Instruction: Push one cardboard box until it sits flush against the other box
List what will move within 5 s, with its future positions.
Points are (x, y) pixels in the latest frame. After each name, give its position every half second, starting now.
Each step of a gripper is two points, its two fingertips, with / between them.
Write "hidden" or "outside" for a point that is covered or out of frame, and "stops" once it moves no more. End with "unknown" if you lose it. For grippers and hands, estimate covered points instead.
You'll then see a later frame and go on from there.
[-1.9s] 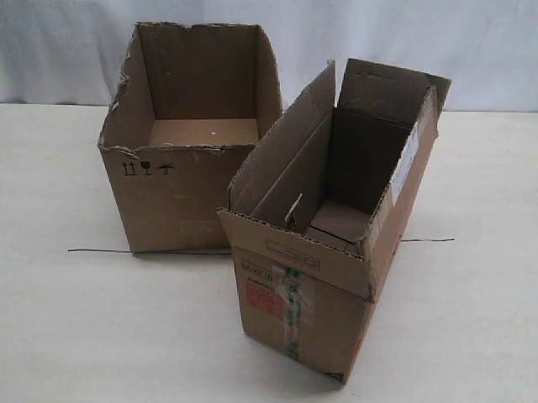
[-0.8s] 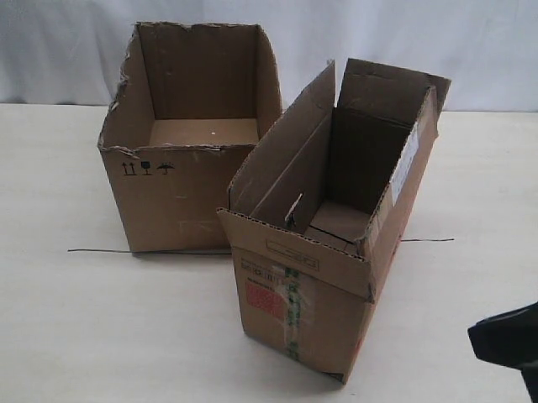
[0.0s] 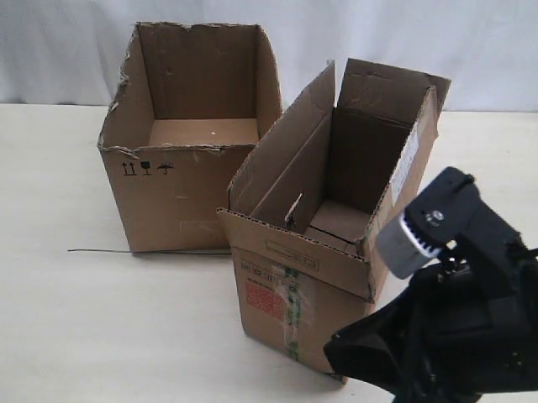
narrow cardboard box with green tape: (330, 220) (330, 219) (341, 196) (344, 181) (347, 165) (351, 147) (347, 134) (352, 126) stops
robot's right gripper: (329, 361)/(332, 356) (340, 314)/(344, 310) (378, 277)/(382, 274) (399, 242)/(403, 239) (374, 232)/(377, 230) (380, 201)/(383, 199) (348, 184)/(351, 183) (358, 170)/(361, 168) (443, 84)/(449, 82) (536, 107)/outside (440, 118)/(442, 120)

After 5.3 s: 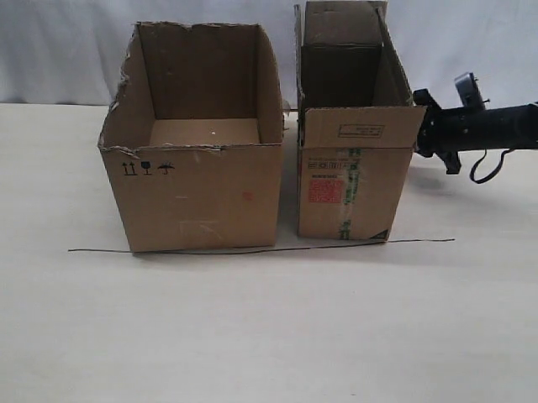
narrow cardboard box with green tape: (353, 123) (345, 123) (342, 123) (341, 123) (333, 124) stops
robot's right gripper: (394, 139)/(395, 141) (369, 142)/(370, 144) (387, 137)/(389, 139) (416, 152)/(418, 155) (378, 167)/(380, 169) (377, 164)/(379, 166) (387, 105)/(388, 107) (367, 105)/(368, 107) (367, 105)/(368, 107) (366, 107)/(367, 110) (375, 99)/(376, 102)

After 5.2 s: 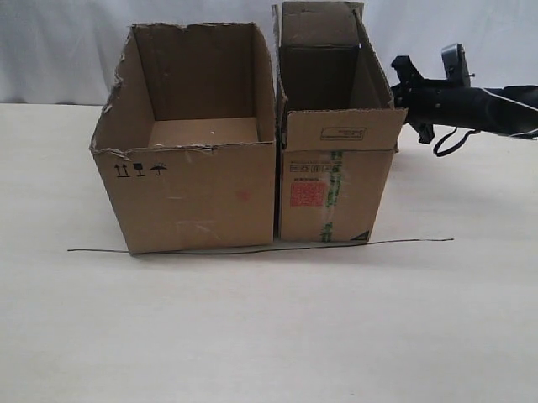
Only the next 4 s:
robot's right gripper: (372, 101)/(373, 103) (429, 94)/(431, 96) (505, 152)/(509, 153) (501, 218)/(505, 219) outside outside stops

